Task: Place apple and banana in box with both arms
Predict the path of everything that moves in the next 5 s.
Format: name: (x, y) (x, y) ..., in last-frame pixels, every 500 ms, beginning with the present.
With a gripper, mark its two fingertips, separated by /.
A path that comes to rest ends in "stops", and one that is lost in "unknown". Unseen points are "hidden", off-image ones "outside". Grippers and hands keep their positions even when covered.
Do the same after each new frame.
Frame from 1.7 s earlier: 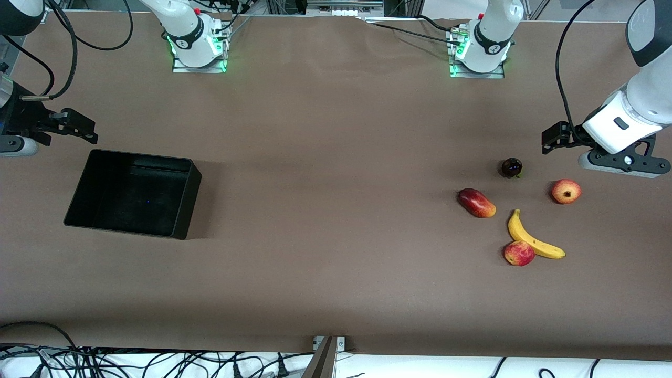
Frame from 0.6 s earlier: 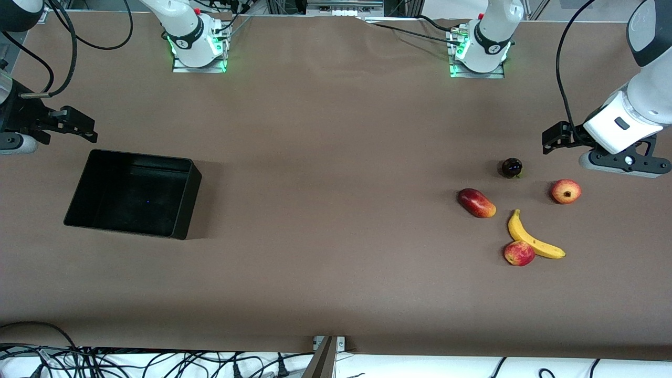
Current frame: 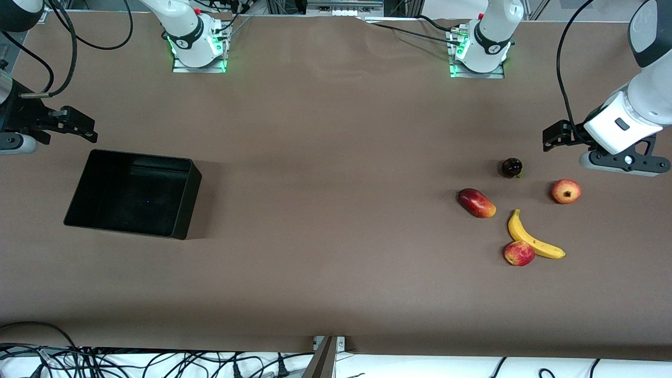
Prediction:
black box: (133, 194) (133, 194) (133, 194) (133, 194) (133, 194) (133, 194) (133, 194) (133, 194) (131, 194) (134, 196) (153, 202)
red apple: (519, 253) (519, 253) (519, 253) (519, 253) (519, 253) (519, 253) (519, 253) (519, 253) (519, 253) (521, 256) (534, 258)
robot's left gripper: (545, 148)/(586, 153) (535, 133)/(574, 138) (538, 157)/(572, 173) (531, 219)/(559, 242) (518, 231)/(543, 253) (510, 234)/(532, 257) (508, 244)/(529, 267) (508, 242)/(529, 265) (510, 246)/(525, 262) (511, 248)/(527, 265) (523, 249)/(540, 267)
robot's right gripper: (50, 140)/(93, 139) (50, 140)/(93, 139) (49, 140)/(92, 139) (43, 134)/(88, 133) (49, 137)/(93, 133) (90, 167)/(127, 163) (139, 193)/(170, 194) (161, 204)/(187, 207) (176, 202)/(186, 203) (183, 203)/(184, 203) (196, 206)/(197, 206)

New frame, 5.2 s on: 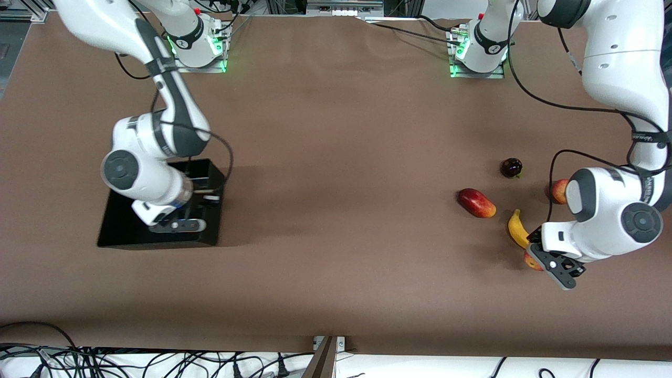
black box: (161, 205) (215, 193) (269, 181) (314, 171) (324, 168) (330, 167) stops
red apple: (539, 258) (553, 248) (568, 237) (578, 228) (570, 223) (554, 218) (525, 211) (459, 192) hidden hidden hidden
robot's left gripper: (529, 248)/(547, 267) (559, 241)/(578, 261) (572, 221)/(592, 242) (569, 218)/(588, 240) (561, 211)/(580, 235) (556, 209)/(574, 233) (536, 203)/(553, 227) (448, 187)/(468, 202) (347, 163)/(370, 169) (304, 160)/(325, 163) (301, 160)/(322, 163)
robot's right gripper: (208, 205)/(209, 205) (269, 194)/(271, 194) (328, 183)/(330, 183) (369, 169)/(371, 169) (379, 173)/(381, 173) (374, 179)/(394, 179) (357, 173)/(389, 177) (258, 184)/(294, 191) (171, 159)/(210, 164) (105, 124)/(145, 128) (72, 117)/(114, 120)

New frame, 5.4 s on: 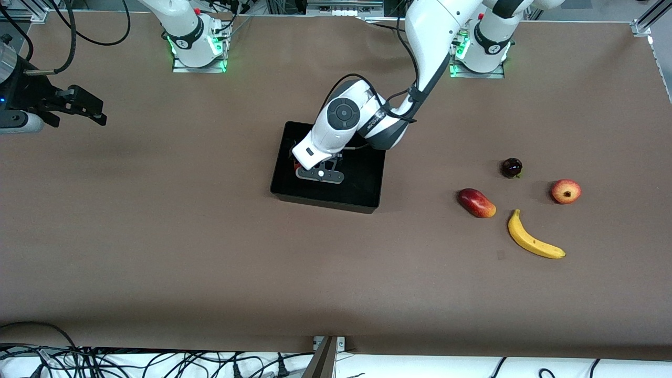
yellow banana: (533, 238) (533, 238) (533, 238) (533, 238) (533, 238) (533, 238) (533, 238) (531, 234) (527, 229) (430, 200) (354, 159)
robot's left gripper: (297, 160)/(325, 164) (359, 180)/(390, 177) (452, 203)/(484, 211) (489, 204)/(516, 226) (527, 218)/(544, 249) (543, 235)/(544, 265) (542, 236)/(538, 262) (531, 243)/(529, 253) (535, 236)/(534, 247) (437, 199)/(439, 211) (350, 155)/(354, 164)

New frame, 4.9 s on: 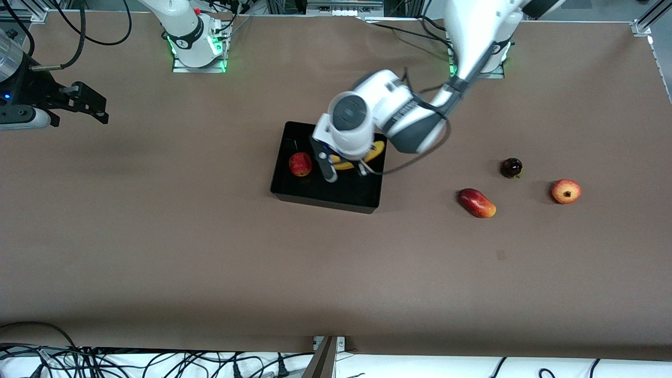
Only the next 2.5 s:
robot's left gripper: (354, 156)/(358, 166) (344, 157)/(349, 168) (358, 156)/(375, 180) (455, 157)/(494, 175) (527, 173)/(568, 173) (546, 148)/(583, 145)

